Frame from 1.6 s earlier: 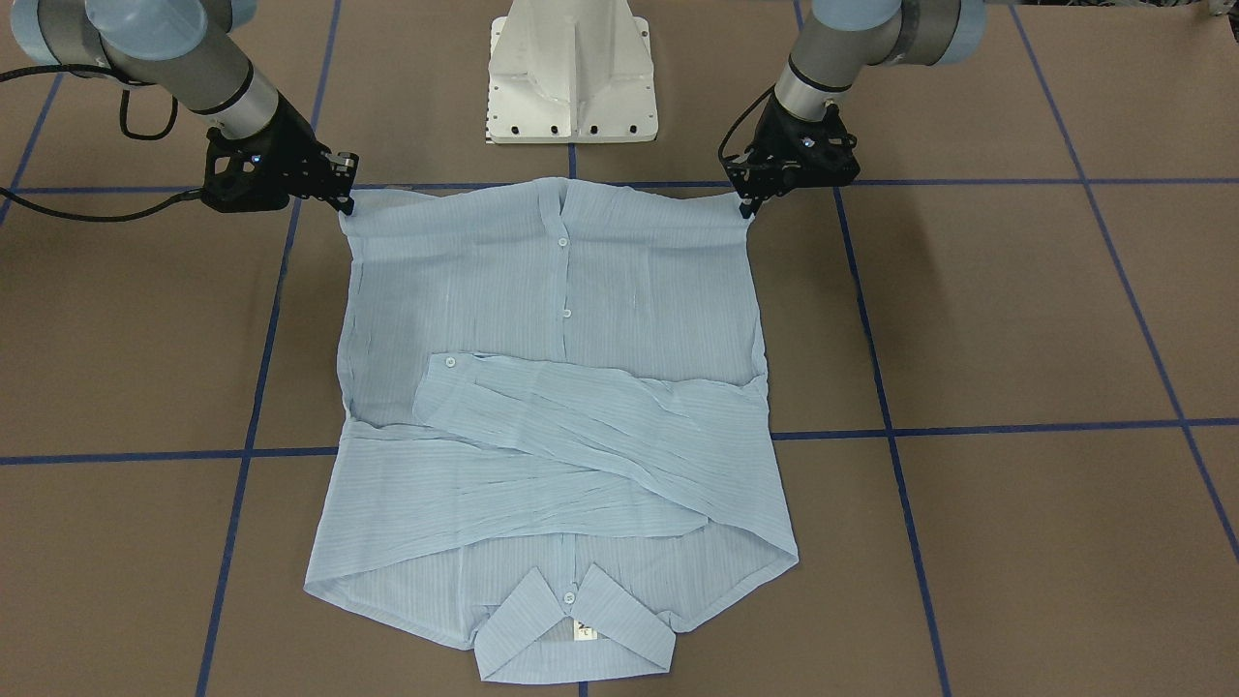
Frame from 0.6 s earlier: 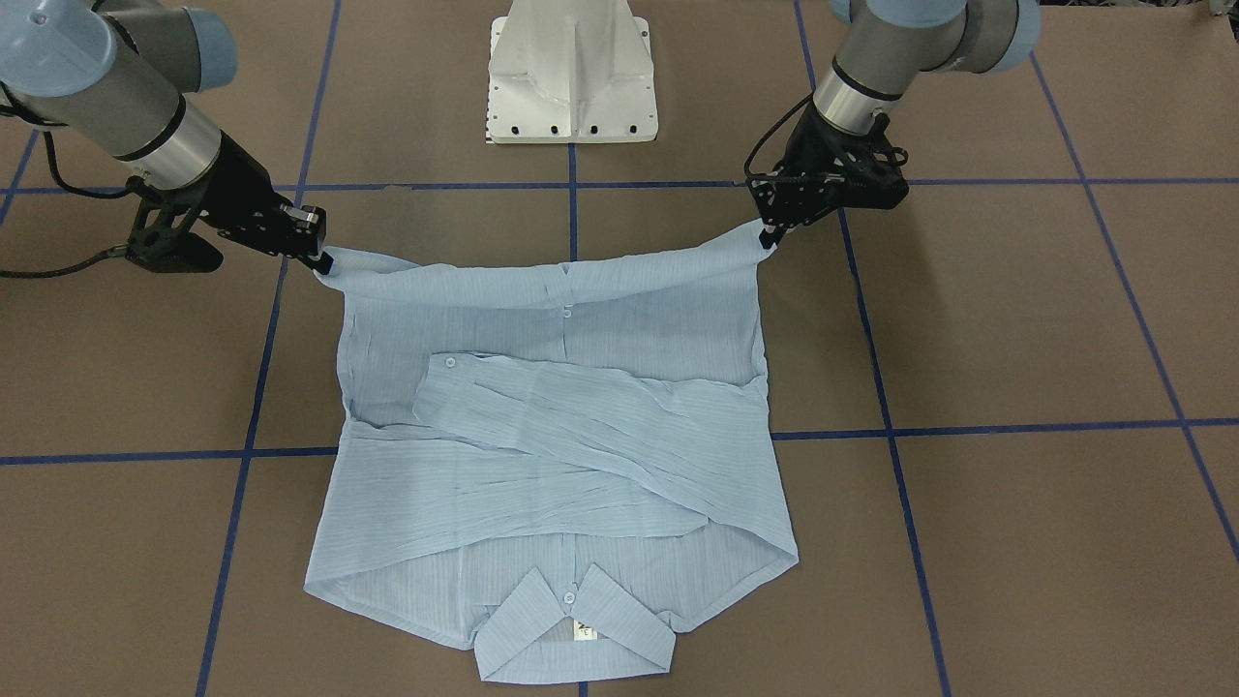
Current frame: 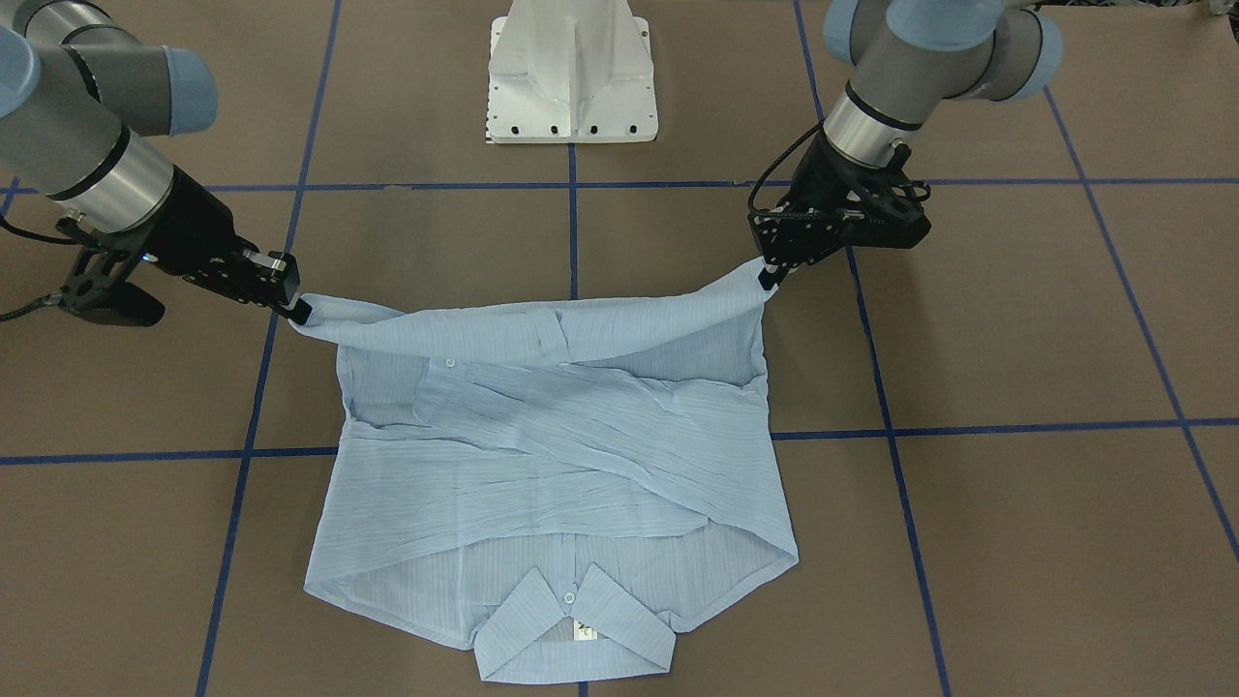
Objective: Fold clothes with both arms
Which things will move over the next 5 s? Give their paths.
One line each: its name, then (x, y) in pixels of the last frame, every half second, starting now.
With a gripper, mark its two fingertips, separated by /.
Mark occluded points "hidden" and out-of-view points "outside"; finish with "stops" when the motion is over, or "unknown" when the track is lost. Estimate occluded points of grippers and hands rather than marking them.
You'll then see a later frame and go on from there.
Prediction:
light blue striped shirt: (556, 469) (556, 480) (556, 489) (556, 492) stops
robot's left gripper: (766, 287)/(766, 287) (798, 328)/(798, 328) (800, 415)/(800, 415) (793, 473)/(793, 473) (800, 498)/(800, 498) (802, 502)/(802, 502) (801, 508)/(801, 508) (806, 516)/(806, 516) (803, 516)/(803, 516) (811, 516)/(793, 518) (852, 515)/(790, 523)
robot's right gripper: (306, 317)/(306, 317) (300, 371)/(299, 371) (286, 429)/(285, 429) (301, 483)/(300, 483) (298, 505)/(297, 505) (301, 521)/(300, 521) (294, 528)/(293, 528) (290, 530)/(289, 530) (292, 531)/(291, 530) (308, 538)/(275, 526) (321, 516)/(254, 494)

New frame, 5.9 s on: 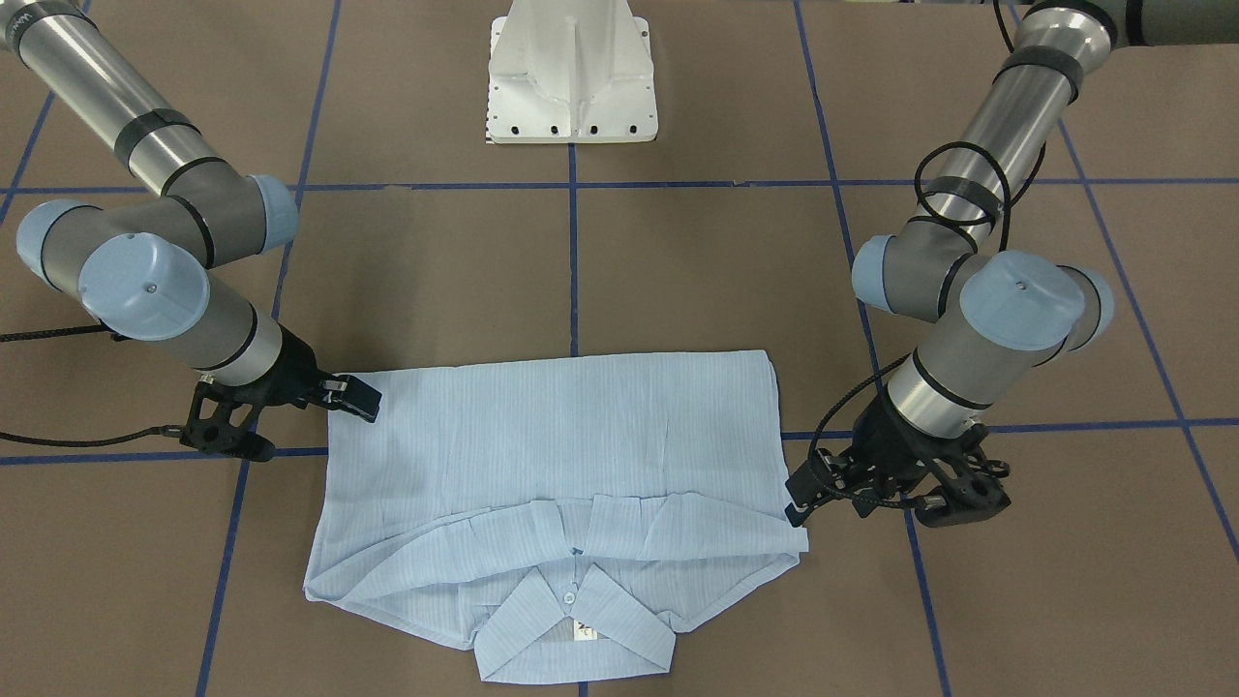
light blue striped shirt: (556, 500) (556, 500) (556, 500) (533, 479) (501, 449) (475, 402) (459, 332) (445, 271) stops
robot's left gripper: (855, 513)/(792, 520) (852, 512)/(790, 519) (854, 511)/(792, 519) (856, 512)/(794, 519) (861, 513)/(799, 520) (868, 507)/(807, 515) (872, 506)/(811, 513) (869, 501)/(808, 507) (815, 432)/(758, 433) (695, 302)/(643, 308) (654, 267)/(604, 276)
robot's right gripper: (371, 416)/(308, 404) (371, 406)/(311, 395) (373, 399)/(328, 392) (352, 387)/(351, 387) (327, 328)/(326, 328) (309, 206)/(309, 206) (373, 87)/(373, 87) (401, 48)/(386, 54) (408, 80)/(351, 106) (357, 121)/(296, 145) (342, 136)/(280, 159)

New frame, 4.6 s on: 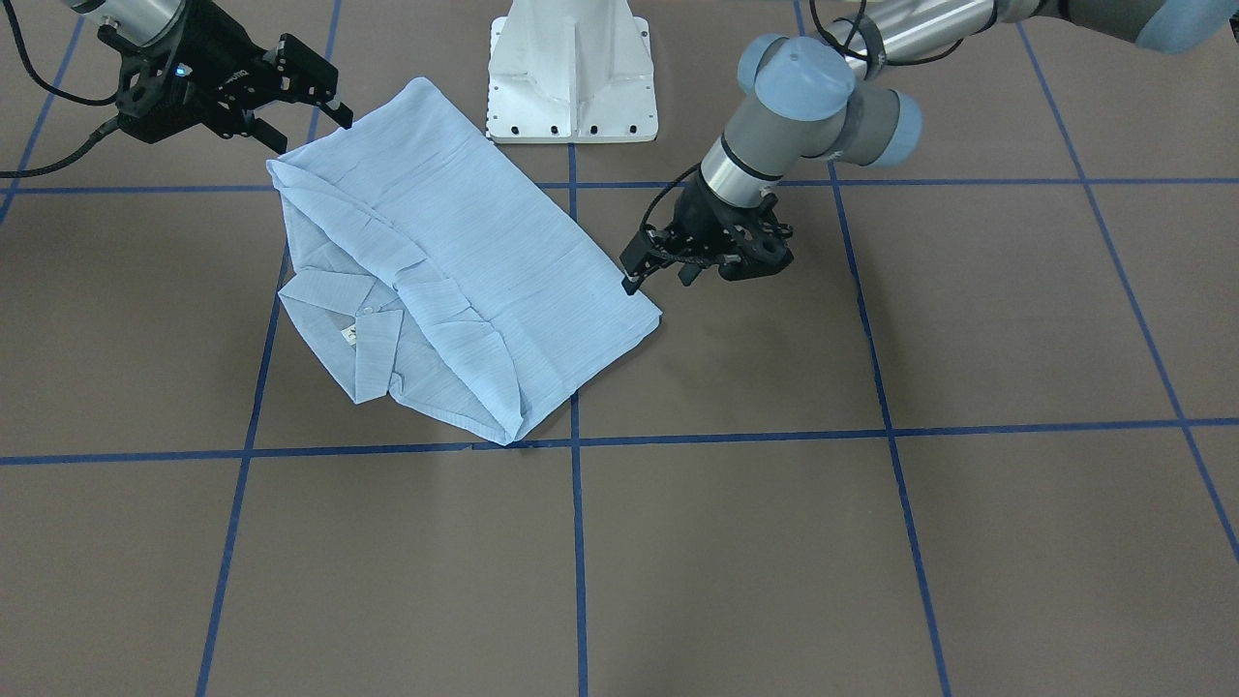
light blue striped shirt: (445, 271) (445, 271) (445, 271) (445, 271) (445, 271) (445, 271) (464, 283) (496, 305) (526, 346) (556, 390) (571, 412)
robot's left gripper: (681, 287)/(630, 294) (653, 270)/(604, 279) (659, 287)/(614, 298) (662, 294)/(621, 305) (658, 301)/(622, 310) (653, 306)/(623, 315) (641, 318)/(641, 319) (684, 369)/(683, 369) (693, 456)/(692, 456) (701, 541)/(701, 541) (715, 572)/(715, 572)
robot's right gripper: (351, 124)/(290, 148) (341, 138)/(280, 160) (340, 140)/(278, 162) (339, 144)/(278, 165) (338, 147)/(277, 168) (337, 148)/(276, 168) (337, 149)/(275, 169) (333, 154)/(271, 174) (336, 162)/(273, 183) (333, 174)/(269, 193) (337, 184)/(273, 203)

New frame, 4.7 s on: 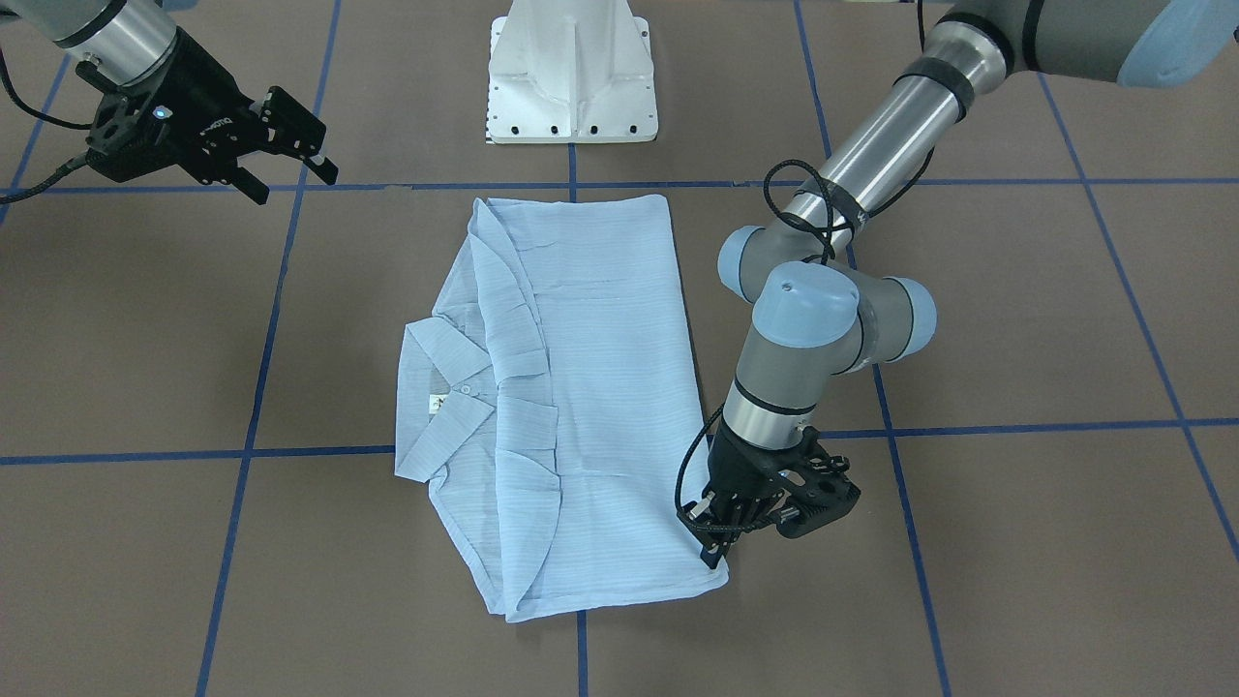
robot's left gripper: (711, 563)/(710, 563) (715, 572)/(714, 573) (748, 529)/(693, 545) (809, 450)/(743, 460) (849, 385)/(782, 388) (852, 366)/(785, 366) stops
robot's right gripper: (334, 181)/(270, 199) (340, 187)/(276, 206) (360, 203)/(295, 221) (427, 213)/(358, 226) (502, 227)/(432, 239) (522, 232)/(460, 249) (522, 237)/(463, 254) (523, 248)/(465, 264) (517, 252)/(460, 268) (500, 265)/(441, 281) (447, 285)/(384, 301)

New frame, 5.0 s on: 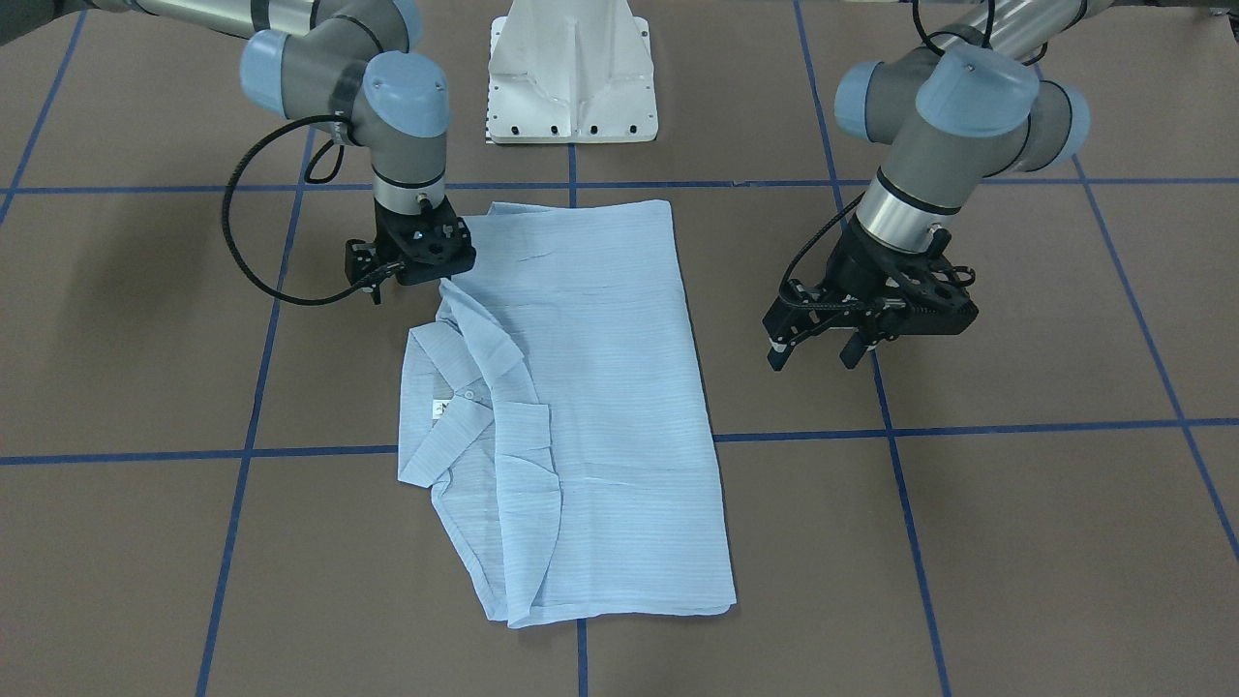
robot's left gripper: (842, 366)/(775, 367) (842, 366)/(775, 366) (843, 366)/(776, 367) (846, 367)/(779, 368) (846, 367)/(780, 369) (844, 367)/(777, 368) (838, 365)/(771, 366) (823, 359)/(756, 358) (811, 348)/(744, 344) (735, 284)/(674, 281) (676, 231)/(622, 234)
robot's right gripper: (445, 285)/(382, 301) (381, 286)/(313, 301) (438, 312)/(368, 331) (510, 361)/(444, 384) (514, 373)/(449, 395) (504, 377)/(439, 399) (446, 403)/(378, 425) (344, 436)/(266, 465) (373, 422)/(294, 455) (366, 345)/(289, 374) (367, 289)/(292, 312)

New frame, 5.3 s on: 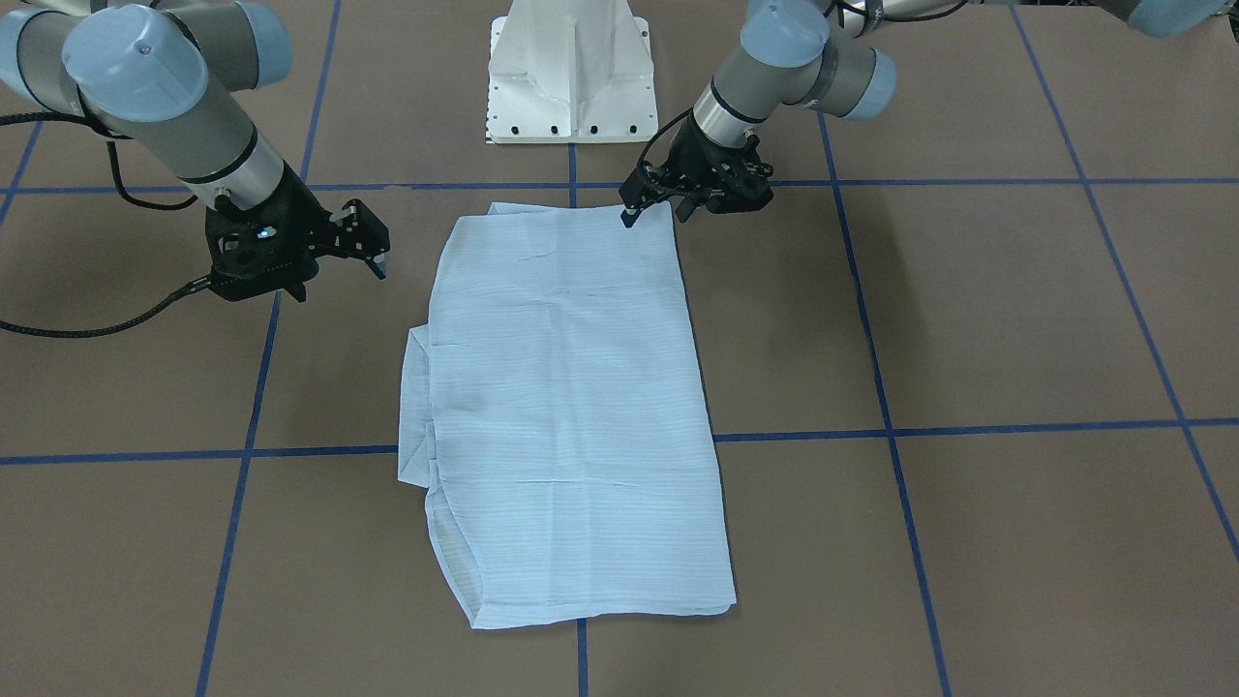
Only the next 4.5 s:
robot's left gripper: (675, 221)/(625, 225) (668, 212)/(622, 216) (671, 213)/(626, 217) (672, 213)/(628, 218) (672, 211)/(629, 216) (668, 212)/(630, 216) (663, 213)/(632, 217) (657, 214)/(637, 216) (645, 212)/(644, 212) (642, 210)/(642, 210)
robot's right gripper: (380, 275)/(306, 297) (394, 267)/(322, 287) (397, 266)/(325, 286) (397, 266)/(326, 286) (398, 265)/(326, 286) (397, 266)/(326, 287) (397, 266)/(325, 287) (394, 267)/(323, 288) (397, 265)/(326, 285) (441, 240)/(373, 248)

